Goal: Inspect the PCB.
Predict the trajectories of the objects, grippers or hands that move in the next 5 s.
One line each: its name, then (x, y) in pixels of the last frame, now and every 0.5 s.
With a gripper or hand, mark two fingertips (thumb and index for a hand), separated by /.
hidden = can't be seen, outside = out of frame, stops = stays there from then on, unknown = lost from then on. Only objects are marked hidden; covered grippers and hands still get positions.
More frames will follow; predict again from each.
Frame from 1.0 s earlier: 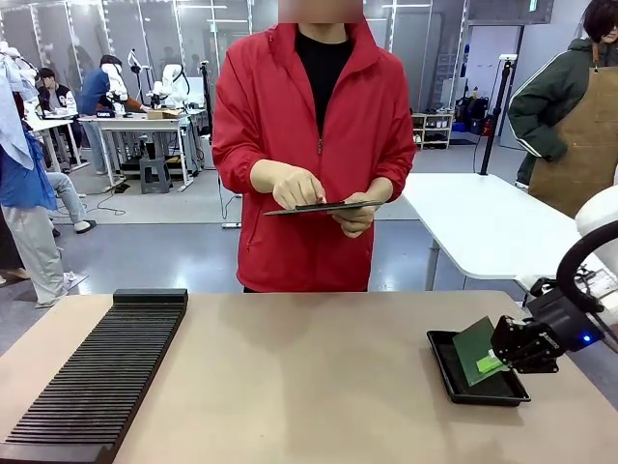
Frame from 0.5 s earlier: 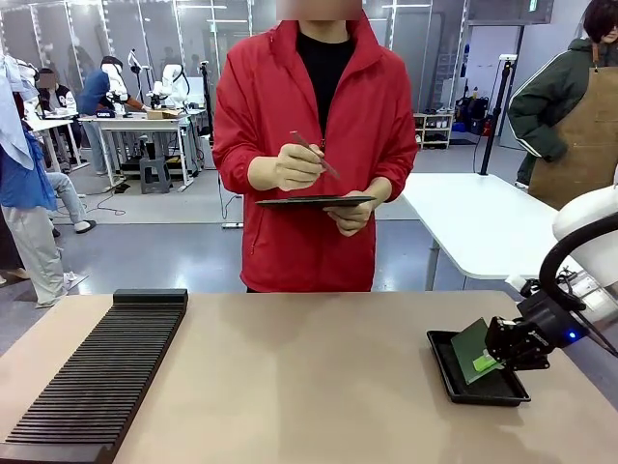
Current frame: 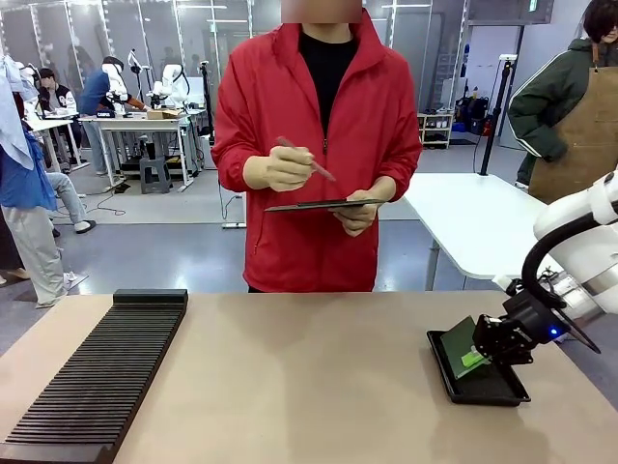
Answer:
green circuit board: (464, 348) (463, 355) (462, 361) stops
black clipboard: (325, 205) (329, 203) (332, 203) (334, 207) (334, 207) (335, 205) (337, 203) (340, 204) stops
pen: (306, 159) (296, 162) (288, 166) (289, 167) (297, 164) (297, 164) (297, 165) (300, 169) (311, 174) (322, 186) (323, 189)
hand on the left: (308, 152)/(313, 160) (298, 153)/(304, 164) (289, 156)/(296, 167) (293, 158)/(298, 169) (301, 158)/(305, 168) (302, 159)/(307, 170) (304, 160)/(308, 171) (306, 163)/(308, 175) (332, 178)/(323, 188) (343, 193)/(334, 195) (340, 200)/(331, 202)
hand on the right: (347, 198)/(329, 210) (349, 197)/(331, 208) (351, 196)/(334, 208) (348, 200)/(339, 213) (346, 201)/(339, 212) (349, 199)/(340, 211) (351, 197)/(342, 209) (352, 198)/(343, 209) (352, 197)/(341, 208) (356, 195)/(346, 207) (359, 198)/(351, 210)
robot's right gripper: (469, 365)/(468, 364) (469, 371)/(456, 362) (486, 374)/(452, 353) (503, 357)/(464, 337) (503, 358)/(464, 337) (502, 358)/(463, 337) (502, 358)/(463, 337) (499, 348)/(461, 327) (538, 312)/(516, 266) outside outside

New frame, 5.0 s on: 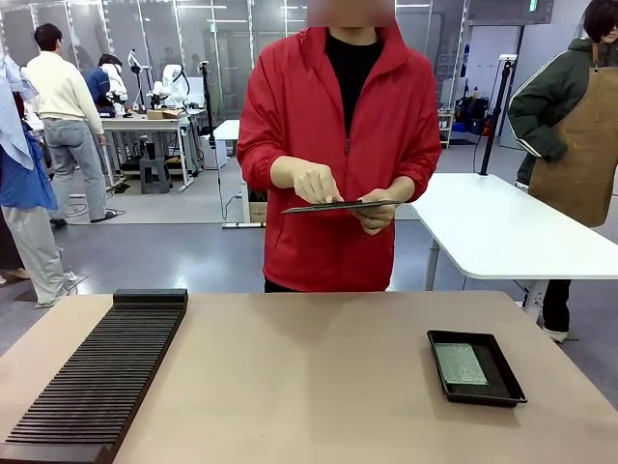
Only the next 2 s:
black clipboard: (342, 207) (332, 207) (331, 198) (340, 199) (345, 200)
pen: (323, 189) (333, 203) (328, 193) (336, 194) (340, 194)
hand on the left: (340, 200)/(331, 202) (290, 192)/(282, 202) (263, 244)/(264, 256) (258, 269)/(254, 279) (255, 284)/(248, 293)
hand on the right: (359, 198)/(351, 210) (351, 201)/(346, 213) (348, 192)/(332, 205) (351, 194)/(339, 205) (352, 194)/(344, 205)

